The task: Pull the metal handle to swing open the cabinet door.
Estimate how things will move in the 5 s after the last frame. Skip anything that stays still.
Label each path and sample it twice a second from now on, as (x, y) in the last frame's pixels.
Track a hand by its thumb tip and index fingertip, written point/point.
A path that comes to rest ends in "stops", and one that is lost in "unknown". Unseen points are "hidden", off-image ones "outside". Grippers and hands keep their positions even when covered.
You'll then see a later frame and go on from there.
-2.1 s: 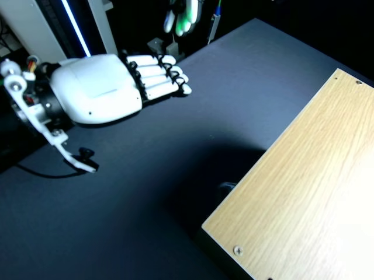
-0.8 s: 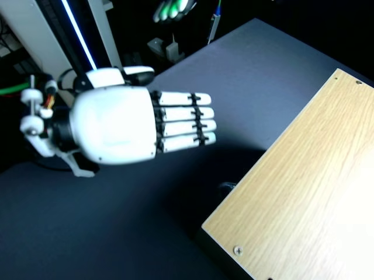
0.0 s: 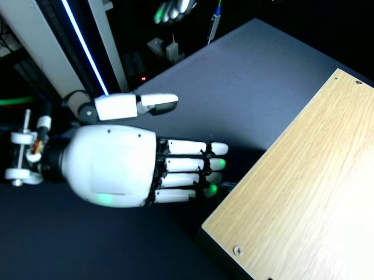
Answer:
reddish-brown cabinet door: (250, 171) (250, 171) (250, 171) (250, 171) (250, 171) (250, 171) (250, 171) (250, 171) (250, 171) (248, 168) (242, 158)
left robot hand: (178, 99)/(228, 149) (173, 109)/(221, 160) (173, 136)/(213, 184) (170, 149)/(205, 197) (174, 155)/(204, 198) (182, 157)/(207, 198) (192, 160)/(214, 198) (200, 163)/(221, 200) (203, 164)/(222, 201) (202, 160)/(220, 198) (194, 150)/(208, 188)

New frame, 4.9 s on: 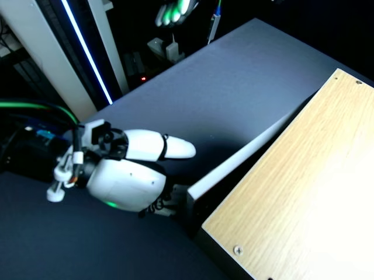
reddish-brown cabinet door: (243, 160) (239, 153) (237, 148) (238, 151) (240, 154) stops
left robot hand: (196, 152)/(210, 190) (187, 141)/(200, 179) (178, 135)/(193, 171) (176, 138)/(196, 174) (176, 143)/(198, 181) (169, 138)/(196, 177) (159, 126)/(190, 162) (151, 124)/(184, 159) (146, 134)/(179, 169) (140, 147)/(174, 182) (135, 165)/(168, 201)

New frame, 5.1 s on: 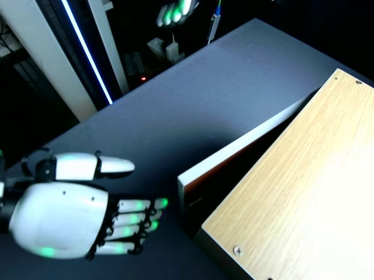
reddish-brown cabinet door: (240, 154) (240, 154) (240, 154) (240, 154) (240, 154) (238, 151) (236, 147) (233, 139) (232, 134) (230, 123) (231, 109)
left robot hand: (134, 167)/(168, 202) (140, 176)/(171, 213) (147, 184)/(177, 222) (159, 186)/(187, 225) (173, 183)/(192, 225) (180, 180)/(198, 218) (177, 168)/(201, 204) (174, 145)/(206, 185) (169, 126)/(209, 171) (156, 107)/(200, 148) (146, 93)/(189, 128)
right robot hand: (173, 14)/(160, 26) (173, 14)/(159, 25) (173, 14)/(158, 25) (173, 14)/(158, 25) (173, 14)/(158, 25) (173, 14)/(159, 25) (173, 14)/(158, 25) (172, 12)/(156, 23) (170, 9)/(153, 18) (170, 9)/(151, 17) (171, 10)/(153, 19)

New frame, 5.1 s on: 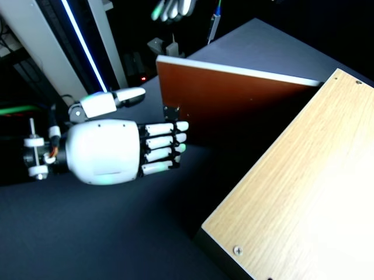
reddish-brown cabinet door: (231, 107) (231, 106) (232, 105) (234, 102) (235, 100) (237, 97) (240, 94) (242, 92) (244, 90) (248, 87) (248, 87)
left robot hand: (145, 92)/(188, 126) (141, 81)/(186, 114) (138, 73)/(183, 102) (140, 71)/(185, 95) (144, 68)/(187, 88) (148, 66)/(189, 80) (148, 59)/(189, 71) (152, 54)/(192, 64) (164, 57)/(201, 67) (171, 60)/(207, 69) (174, 58)/(209, 69)

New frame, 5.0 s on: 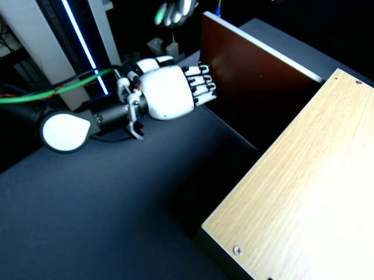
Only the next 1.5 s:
left robot hand: (174, 58)/(209, 69) (180, 73)/(214, 86) (189, 85)/(228, 100) (161, 49)/(212, 55)

